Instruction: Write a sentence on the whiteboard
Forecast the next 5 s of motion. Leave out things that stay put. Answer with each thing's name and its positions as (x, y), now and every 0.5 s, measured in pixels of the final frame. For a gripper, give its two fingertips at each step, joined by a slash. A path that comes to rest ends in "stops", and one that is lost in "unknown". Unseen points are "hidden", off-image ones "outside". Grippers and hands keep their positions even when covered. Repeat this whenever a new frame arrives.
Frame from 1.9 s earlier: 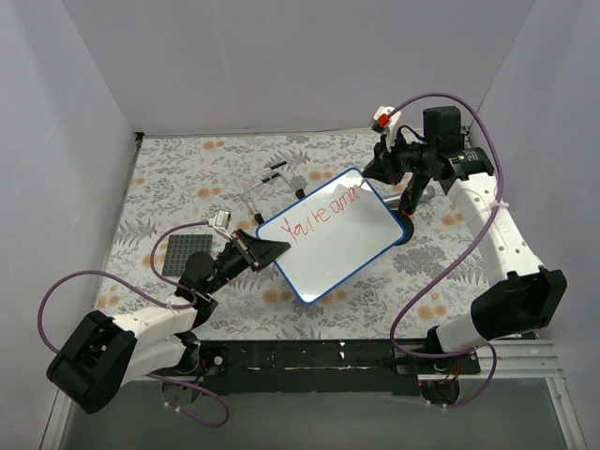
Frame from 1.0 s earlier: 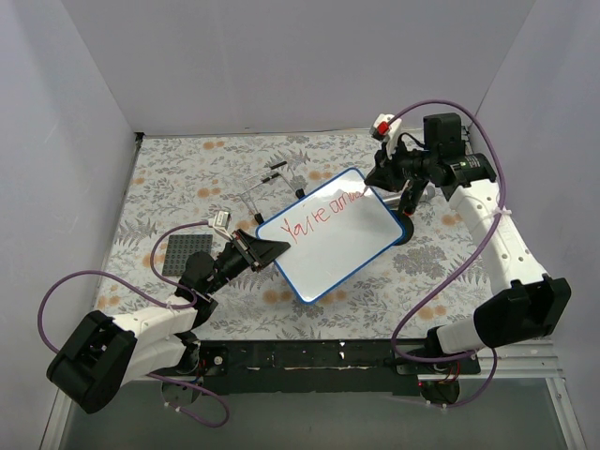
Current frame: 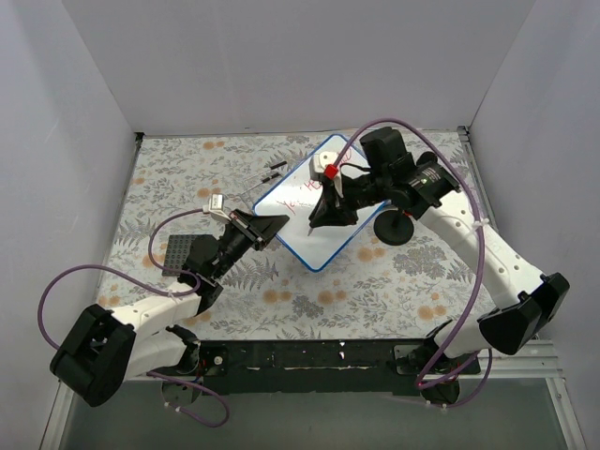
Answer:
red marker: (321, 212) (314, 212) (307, 211) (303, 212) (304, 215) (305, 218) (307, 220) (307, 217) (307, 214) (311, 218) (313, 222)
robot's right gripper: (309, 223)/(308, 221) (293, 224)/(293, 221) (291, 221)/(291, 218) (291, 224)/(291, 221) (293, 225)/(293, 222) (294, 224)/(294, 221) (300, 236)/(299, 233) (298, 218)/(298, 215) (297, 224)/(297, 221) (297, 228)/(297, 225) (304, 236)/(303, 233)

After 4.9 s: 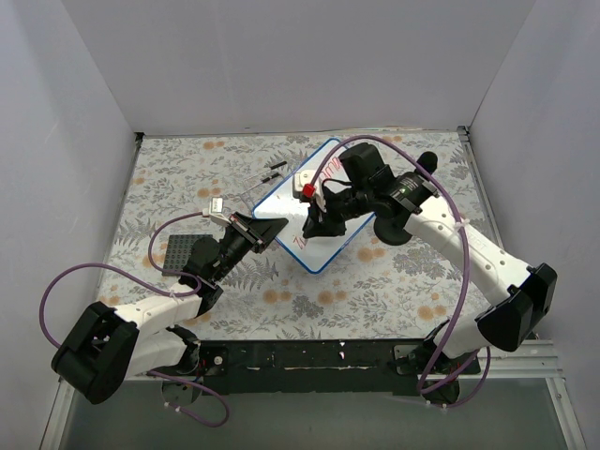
red marker: (314, 223) (309, 218) (309, 214) (315, 216) (318, 210) (318, 206) (319, 207) (320, 207) (322, 212) (327, 222) (330, 207)
robot's right gripper: (303, 234)/(302, 232) (299, 230)/(298, 228) (299, 222)/(299, 220) (306, 231)/(306, 228) (309, 215)/(309, 213) (304, 217)/(304, 214) (309, 225)/(309, 222) (309, 217)/(310, 214) (310, 217)/(310, 214) (318, 232)/(318, 229) (314, 241)/(314, 238)

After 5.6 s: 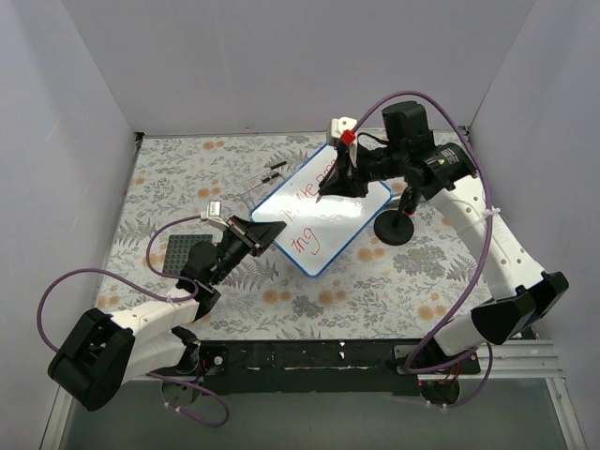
red marker: (332, 183) (339, 191) (346, 198) (346, 203) (342, 205) (337, 208) (332, 212) (331, 211) (332, 208) (333, 212) (335, 216)
robot's right gripper: (318, 191)/(318, 188) (336, 191)/(336, 188) (335, 207)/(335, 204) (335, 211)/(335, 208) (333, 211)/(333, 208) (325, 214)/(325, 211) (319, 221)/(319, 218) (320, 219)/(321, 216) (322, 213)/(322, 210) (317, 211)/(317, 208) (323, 219)/(323, 216)

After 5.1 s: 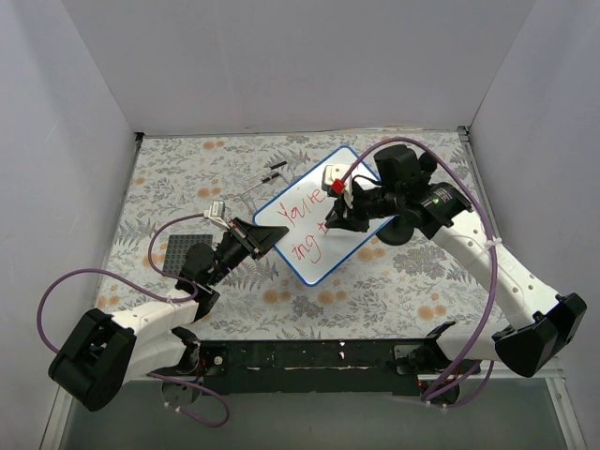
red marker: (336, 217) (339, 216) (340, 201) (344, 205) (340, 206) (340, 208) (343, 214) (343, 212) (345, 208) (348, 204) (347, 202)
robot's right gripper: (325, 223)/(325, 220) (330, 224)/(330, 221) (330, 206)/(331, 204) (332, 212)/(332, 209) (328, 214)/(328, 211) (327, 210)/(328, 207) (335, 224)/(335, 221) (329, 215)/(329, 212) (330, 211)/(330, 208) stops

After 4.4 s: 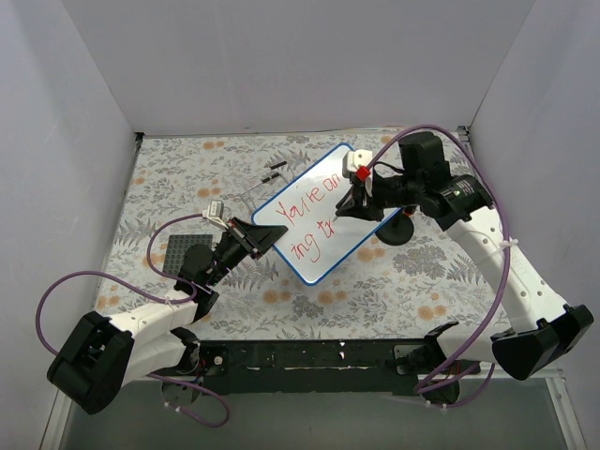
red marker: (348, 204) (347, 203) (346, 201) (347, 203) (350, 206) (348, 200) (353, 202) (357, 202) (356, 195) (355, 188) (353, 188)
robot's right gripper: (335, 211)/(335, 208) (334, 208)/(335, 205) (333, 208)/(333, 205) (336, 210)/(336, 207) (340, 216)/(340, 213) (336, 202)/(337, 200) (342, 213)/(342, 210) (349, 198)/(349, 195) (346, 196)/(346, 193) (342, 193)/(343, 191) (341, 191)/(342, 189)

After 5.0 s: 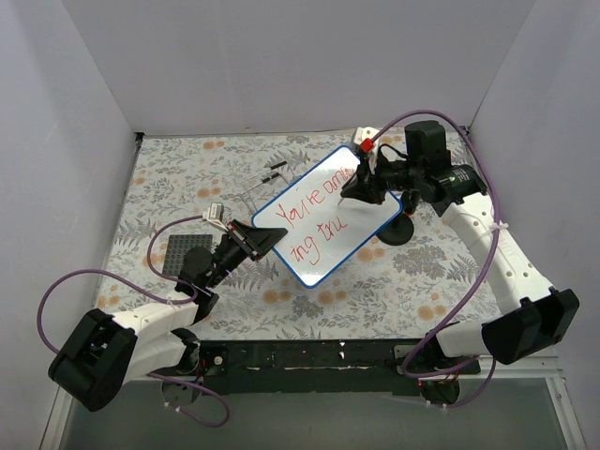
red marker: (352, 188) (355, 195) (359, 202) (355, 194) (353, 190) (355, 198) (360, 204) (360, 196) (359, 188) stops
robot's right gripper: (341, 192)/(342, 189) (344, 200)/(344, 198) (348, 210)/(348, 208) (342, 198)/(343, 195) (341, 196)/(342, 193) (344, 205)/(345, 203) (348, 211)/(349, 209) (347, 195)/(348, 192) stops

